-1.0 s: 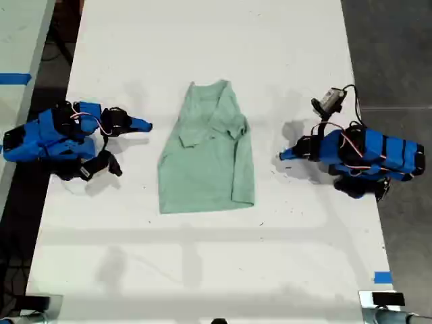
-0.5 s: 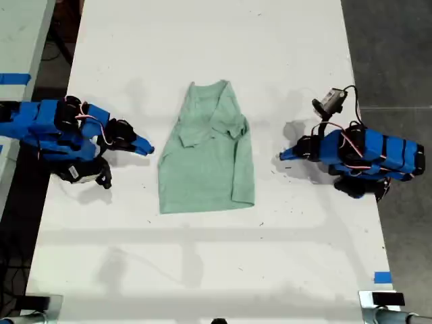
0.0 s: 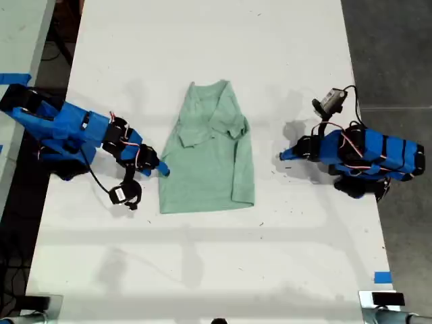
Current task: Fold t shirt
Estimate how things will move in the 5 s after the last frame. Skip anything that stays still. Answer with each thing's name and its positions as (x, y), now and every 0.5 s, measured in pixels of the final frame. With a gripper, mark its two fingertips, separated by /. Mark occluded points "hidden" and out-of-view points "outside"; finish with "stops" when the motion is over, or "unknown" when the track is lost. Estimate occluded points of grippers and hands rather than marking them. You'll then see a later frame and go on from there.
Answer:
light green t-shirt: (209, 153) (208, 153) (210, 152) (214, 150) (214, 149) stops
robot's left gripper: (159, 175)/(169, 175) (166, 170)/(170, 170) (178, 162)/(178, 162) (212, 158)/(212, 158) (213, 142)/(213, 142) (170, 133)/(170, 133) (157, 140)/(157, 140) stops

